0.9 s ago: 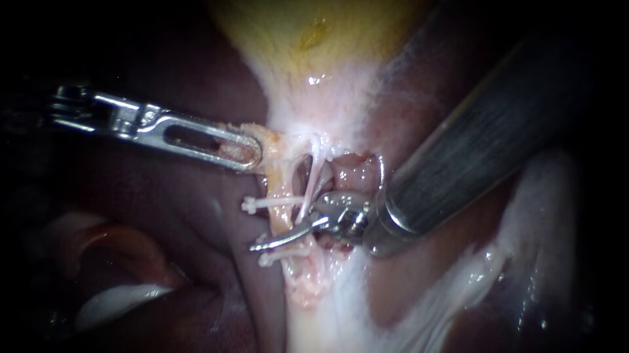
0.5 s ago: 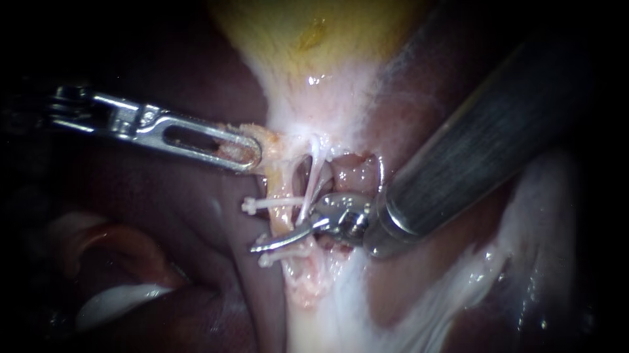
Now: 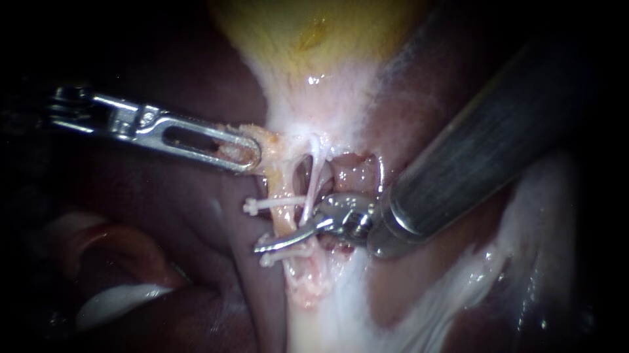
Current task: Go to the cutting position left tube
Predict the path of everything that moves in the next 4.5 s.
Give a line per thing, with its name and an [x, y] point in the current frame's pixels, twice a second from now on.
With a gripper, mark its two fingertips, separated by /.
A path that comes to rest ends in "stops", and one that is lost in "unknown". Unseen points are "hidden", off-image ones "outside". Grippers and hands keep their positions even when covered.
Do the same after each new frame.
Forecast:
thin pale pink tube: [311, 204] [326, 205] stops
right gripper: [255, 251]/[263, 215] [288, 244]/[291, 207] [330, 232]/[327, 196] [354, 236]/[345, 198] [341, 243]/[334, 205] [309, 251]/[302, 214] [286, 253]/[287, 216] [267, 254]/[274, 216] [248, 256]/[259, 217] [239, 256]/[252, 219]

